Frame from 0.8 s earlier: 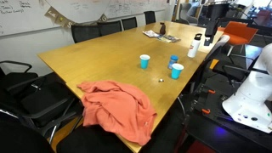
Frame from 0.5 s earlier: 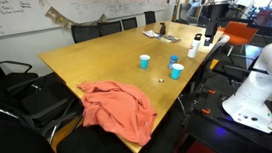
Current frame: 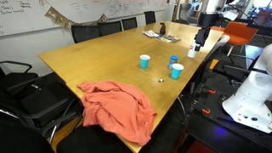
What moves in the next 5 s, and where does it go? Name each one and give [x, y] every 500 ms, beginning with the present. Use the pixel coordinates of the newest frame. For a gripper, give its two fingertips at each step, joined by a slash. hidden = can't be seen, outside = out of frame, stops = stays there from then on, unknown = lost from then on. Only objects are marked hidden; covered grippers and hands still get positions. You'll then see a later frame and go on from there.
small wrapped candy: [161, 80] [161, 80] [161, 80] [161, 80] [161, 80] [161, 80] [161, 80] [161, 80] [160, 80] [157, 75] [149, 59]
gripper: [200, 46]/[196, 51] [187, 57]/[181, 62] [185, 63]/[178, 68] [179, 66]/[171, 68] [166, 73]/[158, 73] [166, 77]/[157, 77] [164, 79]/[156, 79] [165, 80]/[156, 80] [162, 80]/[159, 81] [160, 77]/[157, 77] [150, 58]/[147, 57]

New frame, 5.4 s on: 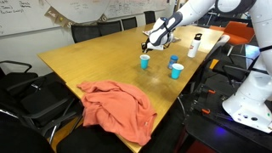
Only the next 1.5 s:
gripper: [146, 52]/[143, 52] [146, 54]/[143, 54] [147, 54]/[141, 53] [152, 49]/[143, 49]

